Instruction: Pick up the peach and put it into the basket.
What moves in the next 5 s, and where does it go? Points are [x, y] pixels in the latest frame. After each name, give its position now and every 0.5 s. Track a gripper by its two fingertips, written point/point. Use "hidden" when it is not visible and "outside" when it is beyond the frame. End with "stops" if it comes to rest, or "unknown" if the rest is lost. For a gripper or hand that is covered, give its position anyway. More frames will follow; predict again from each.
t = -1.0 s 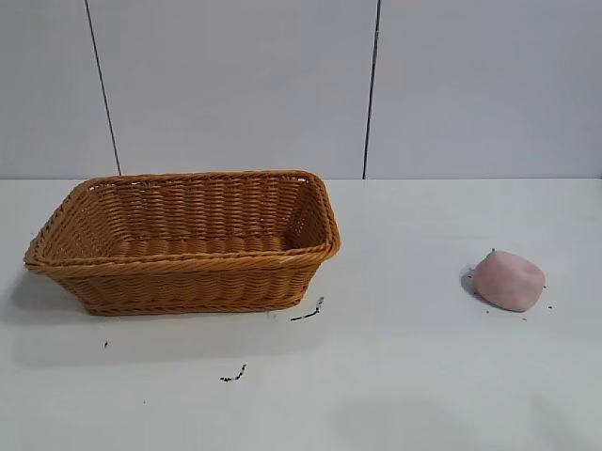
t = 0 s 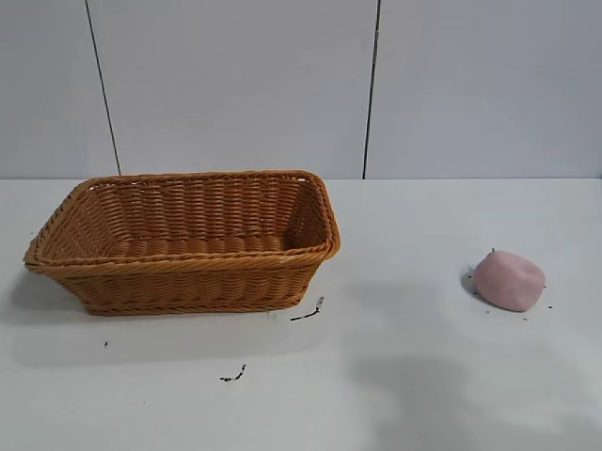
pink peach: [509, 280] [509, 280] [509, 280] [509, 280] [509, 280] [514, 264] [478, 121] [312, 95] [213, 194] [204, 235] [201, 246]
black robot gripper: outside outside outside [471, 275]/[561, 273] [464, 289]/[549, 289] [502, 273]/[530, 260] [465, 131]/[493, 115] [301, 105]/[327, 89] [202, 203]/[231, 185] [182, 223]/[250, 202] [208, 153]/[291, 141]

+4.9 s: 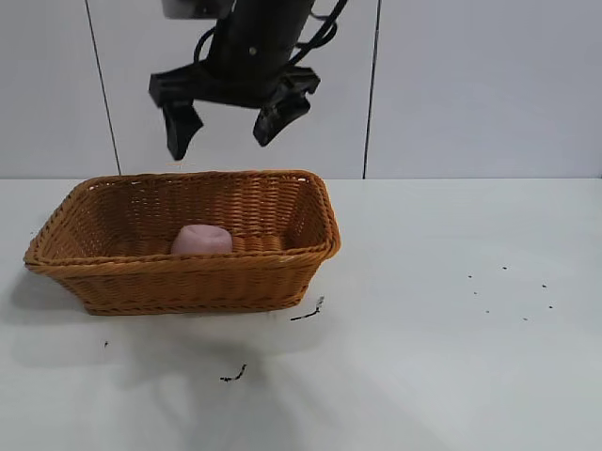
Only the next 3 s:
black robot gripper: [178, 159]/[262, 146] [367, 120]/[443, 118] [468, 115]/[551, 118] [515, 77]/[600, 74] outside outside outside

